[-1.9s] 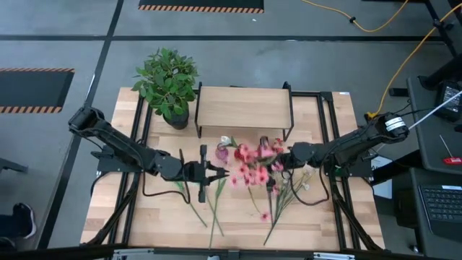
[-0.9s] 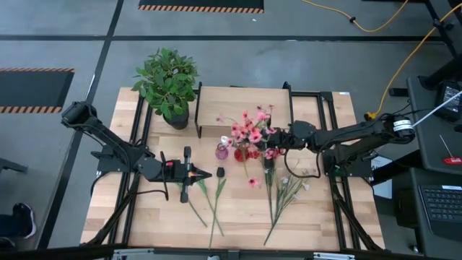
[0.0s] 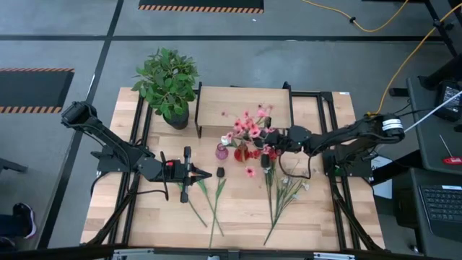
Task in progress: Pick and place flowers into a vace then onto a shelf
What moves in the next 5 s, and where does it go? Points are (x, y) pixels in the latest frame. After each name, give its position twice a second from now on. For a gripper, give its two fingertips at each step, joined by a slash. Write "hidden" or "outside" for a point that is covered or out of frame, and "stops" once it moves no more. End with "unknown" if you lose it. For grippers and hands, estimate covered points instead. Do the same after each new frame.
pink blossom branch: (248, 131) (243, 128) (240, 128) (236, 127) (233, 127) stops
robot's left gripper: (212, 175)/(212, 175) (212, 175)/(212, 175) (212, 176)/(212, 176) (212, 176)/(212, 176) (208, 178)/(208, 178) (199, 174)/(199, 175) (197, 178)/(197, 178) (185, 185)/(185, 185) (179, 187)/(182, 188) stops
robot's right gripper: (243, 138)/(243, 138) (239, 140)/(240, 139) (239, 140)/(239, 140) (239, 143)/(240, 138) (249, 141)/(250, 133) (255, 143)/(255, 139) (258, 143)/(258, 142) (258, 143)/(258, 142) (258, 138)/(258, 138) stops

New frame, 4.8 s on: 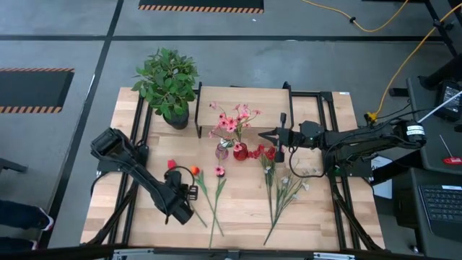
red tulip: (184, 191) (184, 190) (180, 186) (183, 173) (186, 178) (212, 194) (228, 198) (238, 194) (249, 190) (252, 184) (251, 183)
robot's left gripper: (176, 186)/(183, 187) (179, 188)/(186, 188) (179, 187)/(180, 187) (183, 177)/(183, 177) (183, 186)/(183, 187) (201, 198)/(201, 198) (220, 198)/(220, 198) (227, 186)/(227, 187) (244, 188)/(244, 188) (245, 182)/(245, 182) (246, 181)/(246, 181)
robot's right gripper: (259, 135)/(259, 135) (259, 135)/(259, 135) (259, 136)/(259, 135) (258, 140)/(258, 139) (259, 154)/(259, 153) (263, 172)/(263, 171) (263, 176)/(263, 175) (263, 173)/(263, 173) (258, 179)/(258, 178) (252, 186)/(250, 181) (245, 188)/(242, 181)

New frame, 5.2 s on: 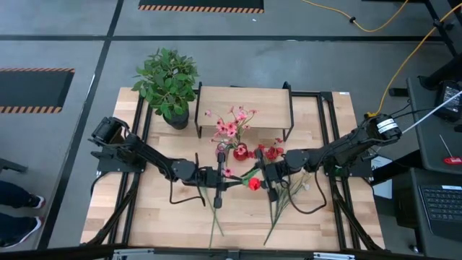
red tulip: (250, 182) (253, 178) (253, 177) (252, 177) (253, 175) (255, 167) (257, 144) (258, 138) (250, 137) (249, 139) (248, 141)
robot's left gripper: (245, 182)/(245, 182) (247, 177)/(247, 177) (247, 176)/(247, 176) (247, 176)/(247, 176) (244, 179)/(244, 185) (234, 190)/(234, 195) (228, 197)/(228, 197) stops
robot's right gripper: (243, 185)/(241, 178) (243, 184)/(241, 177) (243, 183)/(241, 177) (242, 180)/(242, 180) (242, 181)/(242, 181) (245, 168)/(245, 168) (249, 145)/(249, 145) (253, 142)/(253, 142) (246, 141)/(246, 141) stops

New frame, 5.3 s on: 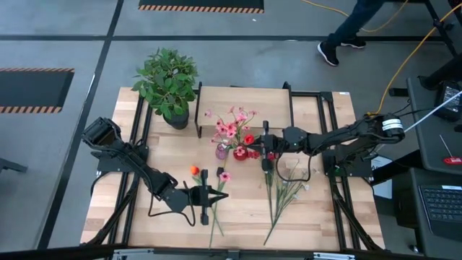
red tulip: (247, 142) (249, 150) (263, 148) (263, 149) (261, 149) (260, 148) (265, 150) (266, 151) (267, 151) (265, 153) (264, 154)
robot's right gripper: (244, 146)/(244, 145) (244, 148)/(244, 142) (253, 147)/(253, 139) (253, 148)/(253, 140) (248, 148)/(248, 141) (248, 149)/(248, 142) (251, 150)/(251, 143) (254, 152)/(254, 145) (256, 151)/(255, 144) stops

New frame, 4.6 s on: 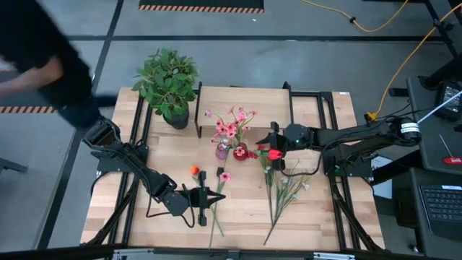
robot's left gripper: (226, 196)/(226, 197) (225, 196)/(225, 197) (221, 196)/(221, 196) (213, 185)/(213, 185) (212, 188)/(212, 188) (212, 187)/(213, 187) stops
robot's right gripper: (257, 152)/(256, 145) (259, 153)/(258, 146) (266, 151)/(265, 143) (273, 147)/(273, 139) (277, 165)/(277, 162) (280, 182)/(280, 182) (277, 198)/(277, 198) (286, 199)/(286, 199) (284, 195)/(284, 195) (278, 191)/(278, 191) (278, 199)/(281, 195)

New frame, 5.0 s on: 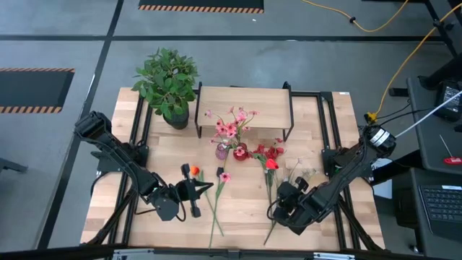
red tulip: (263, 160) (263, 160) (263, 160) (263, 160) (263, 160) (263, 160) (263, 160) (263, 160) (263, 160) (263, 160) (254, 163)
white flower bunch: (287, 196) (287, 196) (287, 195) (287, 195) (287, 193) (288, 183) (294, 175) (300, 167) (299, 167) (287, 170) (275, 168)
robot's right gripper: (278, 199)/(281, 195) (279, 208)/(283, 203) (281, 214)/(286, 210) (277, 216)/(282, 213) (279, 213)/(285, 211) (293, 202)/(294, 201) (301, 197)/(301, 197) (310, 185)/(310, 185) (310, 186)/(310, 186) (300, 187)/(300, 187) (293, 187)/(293, 187)

